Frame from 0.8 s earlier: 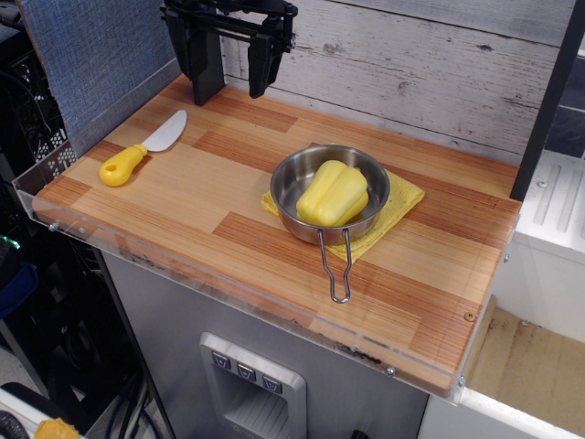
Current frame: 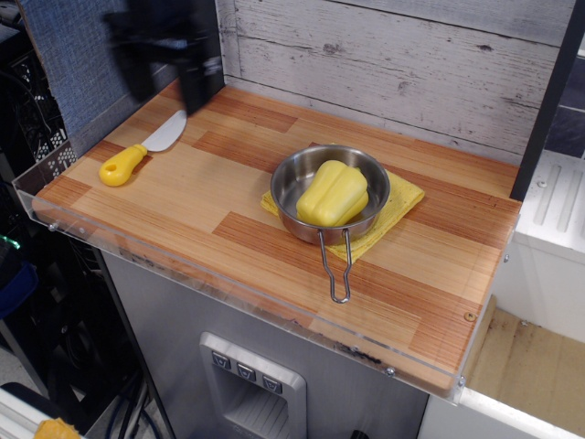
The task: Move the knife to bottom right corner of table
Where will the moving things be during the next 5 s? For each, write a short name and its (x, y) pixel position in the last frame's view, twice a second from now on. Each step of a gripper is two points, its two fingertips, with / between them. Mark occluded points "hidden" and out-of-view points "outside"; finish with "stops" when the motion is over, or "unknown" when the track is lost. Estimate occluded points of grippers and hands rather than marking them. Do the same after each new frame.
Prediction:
yellow-handled toy knife: (144, 149) (144, 149) (144, 149) (144, 149) (170, 137) (203, 121) (235, 105) (330, 158) (395, 232) (397, 264) (388, 276)
black robot gripper: (142, 100)/(194, 113) (85, 123)/(137, 137) (96, 152)/(146, 167) (107, 159)/(149, 173) (135, 147)/(174, 160) (167, 130)/(205, 142) (200, 114)/(236, 124) (293, 167)/(331, 180) (358, 245)/(398, 262) (362, 280)/(399, 299) (355, 291)/(390, 309)

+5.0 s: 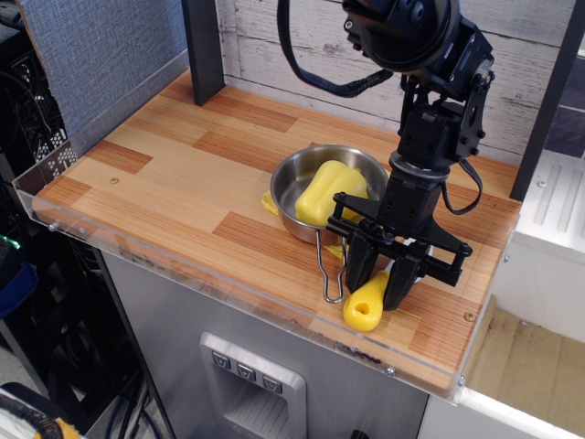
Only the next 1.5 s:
black robot gripper: (355, 291)/(390, 309) (337, 261)/(401, 292) (274, 175)/(335, 199) (211, 89)/(270, 107)

